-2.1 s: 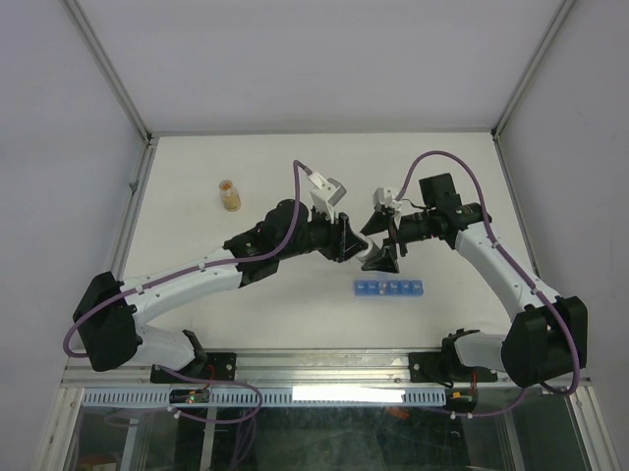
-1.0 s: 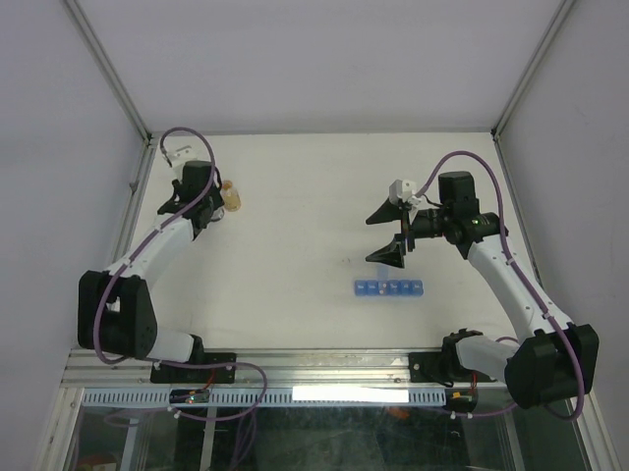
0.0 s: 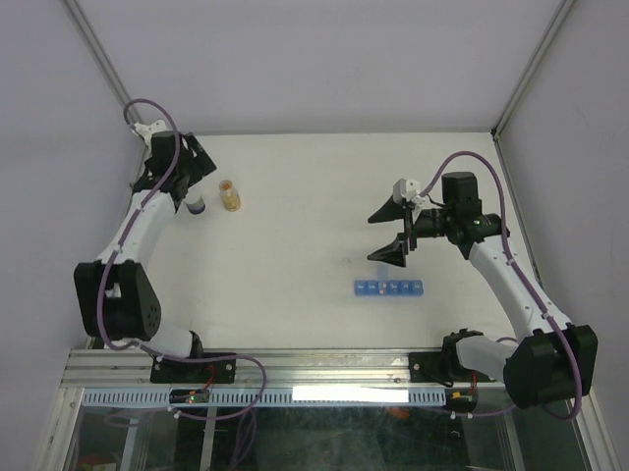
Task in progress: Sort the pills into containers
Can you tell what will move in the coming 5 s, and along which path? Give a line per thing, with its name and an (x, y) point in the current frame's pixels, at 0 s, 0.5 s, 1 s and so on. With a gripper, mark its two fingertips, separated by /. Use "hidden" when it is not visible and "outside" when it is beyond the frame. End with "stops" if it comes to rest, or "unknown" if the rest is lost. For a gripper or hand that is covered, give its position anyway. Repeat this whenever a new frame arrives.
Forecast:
robot's left gripper: (186, 178)/(210, 163) (318, 215)/(333, 220) (343, 244)/(355, 248) (354, 250)/(363, 253) (368, 254)/(376, 257) (372, 258)/(379, 261) (376, 263)/(383, 266) (376, 271)/(381, 275) (383, 276)/(386, 280) (387, 283)/(388, 284) (383, 288)/(384, 288)
robot's right gripper: (368, 256)/(368, 221) (383, 277)/(379, 240) (401, 305)/(399, 273) (403, 304)/(402, 278) (403, 300)/(403, 278) stops

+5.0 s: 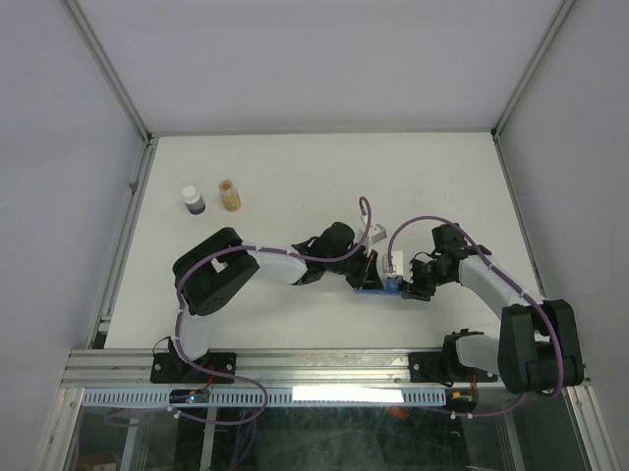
blue pill organizer: (388, 287) (388, 287) (388, 287) (392, 291) (396, 296) (398, 298) (400, 298) stops
robot's left gripper: (383, 288)/(384, 288) (384, 284)/(385, 284) (384, 281)/(385, 281) (365, 274)/(370, 284) (369, 288)/(372, 315) (371, 285)/(377, 310) (377, 296)/(379, 309) stops
robot's right gripper: (402, 296)/(402, 282) (402, 296)/(402, 282) (402, 296)/(402, 282) (405, 299)/(403, 285) (414, 302)/(411, 289) (416, 304)/(413, 291) (418, 307)/(413, 290) (410, 299)/(406, 273) (395, 293)/(395, 293) (395, 302)/(395, 302) (395, 287)/(395, 287)

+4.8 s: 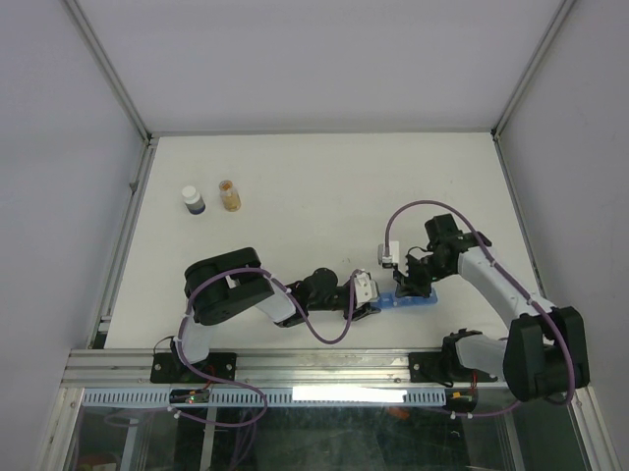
robot's left gripper: (378, 296)/(381, 309) (379, 297)/(381, 311) (379, 295)/(382, 311) (378, 269)/(388, 304) (371, 253)/(380, 292) (371, 292)/(373, 303) (377, 295)/(377, 295) (378, 298)/(378, 299) (381, 303)/(381, 304) (379, 301)/(380, 301) (361, 281)/(369, 293)
robot's right gripper: (396, 295)/(396, 295) (394, 305)/(394, 305) (397, 292)/(397, 292) (411, 259)/(422, 238) (405, 257)/(420, 226) (408, 315)/(408, 281) (407, 312)/(404, 289) (405, 307)/(403, 293) (405, 307)/(403, 293) (405, 307)/(403, 293) (406, 307)/(404, 273)

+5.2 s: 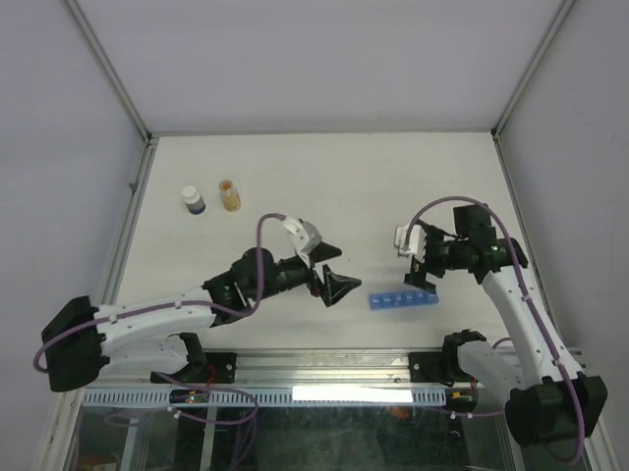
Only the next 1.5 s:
robot's left gripper: (341, 250)/(360, 278) (281, 176)/(308, 203) (282, 180)/(308, 209) (283, 183)/(309, 212)
robot's right gripper: (404, 281)/(408, 245) (423, 199)/(461, 170) (439, 181)/(482, 164) (439, 181)/(482, 164)

